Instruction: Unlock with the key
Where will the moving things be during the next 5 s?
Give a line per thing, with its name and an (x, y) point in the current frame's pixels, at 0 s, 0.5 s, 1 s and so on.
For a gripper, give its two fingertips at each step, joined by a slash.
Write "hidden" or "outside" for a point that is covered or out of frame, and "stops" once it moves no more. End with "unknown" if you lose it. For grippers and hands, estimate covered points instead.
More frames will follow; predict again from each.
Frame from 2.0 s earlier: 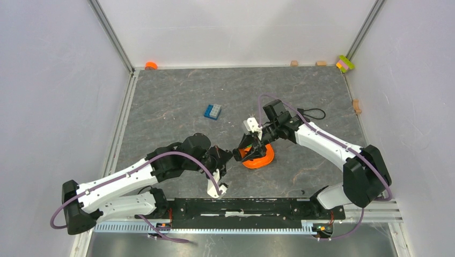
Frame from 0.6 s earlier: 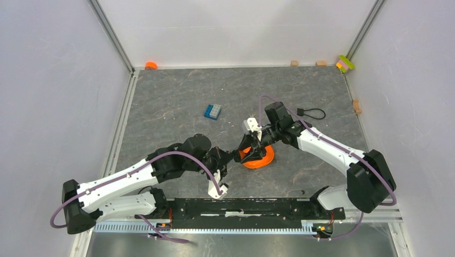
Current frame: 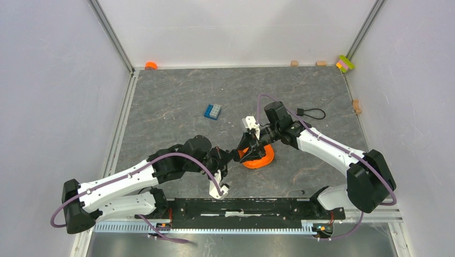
orange padlock: (243, 153) (243, 153) (247, 147) (249, 145) (250, 142) stops
black-headed keys: (232, 155) (232, 155) (235, 149) (237, 146) (237, 143) stops
robot's left gripper: (234, 157)/(234, 157) (235, 156)/(231, 160) (236, 146)/(224, 161) (208, 122)/(204, 143) (173, 104)/(186, 125) (214, 125)/(226, 133) (234, 132)/(238, 134) (236, 135)/(238, 136) stops
robot's right gripper: (238, 161)/(235, 152) (238, 161)/(235, 152) (242, 154)/(239, 145) (246, 151)/(245, 142) (246, 150)/(245, 141) (243, 144)/(243, 135) stops

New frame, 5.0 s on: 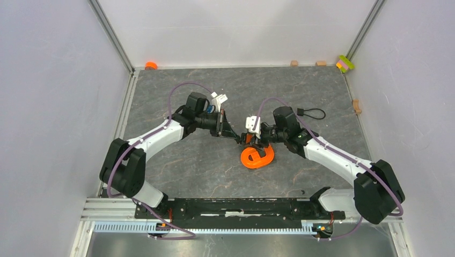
orange padlock: (250, 139) (249, 143) (248, 147) (247, 145) (247, 140) (245, 137) (244, 136) (243, 133) (242, 131) (241, 135) (236, 136)
black-headed keys: (237, 140) (237, 143) (236, 145) (235, 144) (235, 140) (235, 138) (234, 138) (233, 136) (231, 134) (230, 137) hidden
robot's left gripper: (238, 137)/(238, 137) (237, 140)/(237, 140) (236, 146)/(236, 146) (235, 137)/(237, 146) (234, 126)/(242, 132) (239, 135)/(246, 135) (243, 136)/(245, 136) (244, 134)/(245, 134) (240, 129)/(241, 130) (238, 132)/(239, 134) (235, 133)/(236, 136)
robot's right gripper: (245, 144)/(245, 135) (244, 147)/(244, 137) (243, 153)/(243, 144) (242, 149)/(243, 140) (242, 144)/(243, 134) (242, 139)/(243, 130) (242, 140)/(243, 131) (242, 141)/(245, 125) (249, 140)/(251, 130) (245, 141)/(245, 141) (245, 150)/(244, 140)

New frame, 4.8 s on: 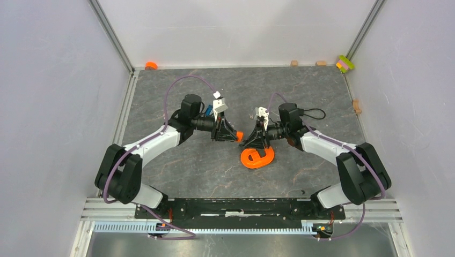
orange padlock: (240, 137) (229, 133) (217, 131) (213, 127) (211, 129) stops
black-headed keys: hidden (217, 135) (206, 132) (202, 129) (199, 135) (198, 138) (198, 138) (195, 133) stops
robot's left gripper: (237, 134)/(237, 137) (224, 131)/(226, 134) (214, 129)/(216, 130) (209, 125)/(211, 125) (204, 125)/(210, 124) (198, 127)/(206, 126) (201, 129)/(212, 136) (194, 123)/(206, 133) (192, 119)/(204, 129) (185, 108)/(201, 117) (189, 112)/(205, 121)
robot's right gripper: (244, 146)/(244, 144) (247, 151)/(247, 135) (248, 152)/(248, 135) (248, 152)/(248, 135) (248, 152)/(248, 135) (248, 152)/(248, 135) (248, 153)/(249, 135) (249, 152)/(250, 135) (257, 137)/(264, 121) (260, 118)/(266, 108) (261, 116)/(267, 106)

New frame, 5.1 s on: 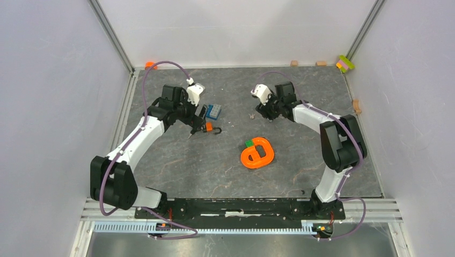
black cable-loop lock: hidden hidden (311, 114) (306, 116) (286, 131) (276, 135) stops
robot's right gripper: (264, 116)/(271, 105) (292, 114)/(303, 105) (299, 119)/(308, 113) (294, 117)/(298, 114) (270, 131)/(272, 128) (267, 136)/(271, 128) (255, 115)/(258, 109) (251, 117)/(254, 112) stops

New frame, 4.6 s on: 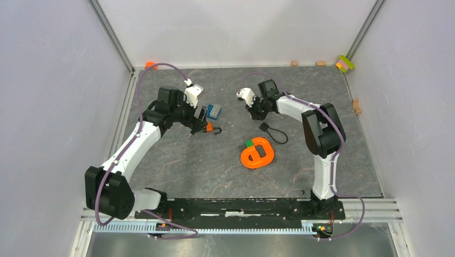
robot's left gripper: (192, 113)/(207, 123) (189, 113)/(204, 122) (216, 116)/(223, 129) (232, 120)/(234, 129) (241, 125)/(241, 129) (238, 122)/(240, 130) (239, 126)/(239, 126) (238, 131)/(238, 131) (239, 136)/(239, 136) (237, 123)/(239, 130) (238, 124)/(240, 130)
robot's right gripper: (253, 118)/(254, 117) (252, 115)/(252, 115) (241, 113)/(241, 113) (239, 122)/(239, 122) stops

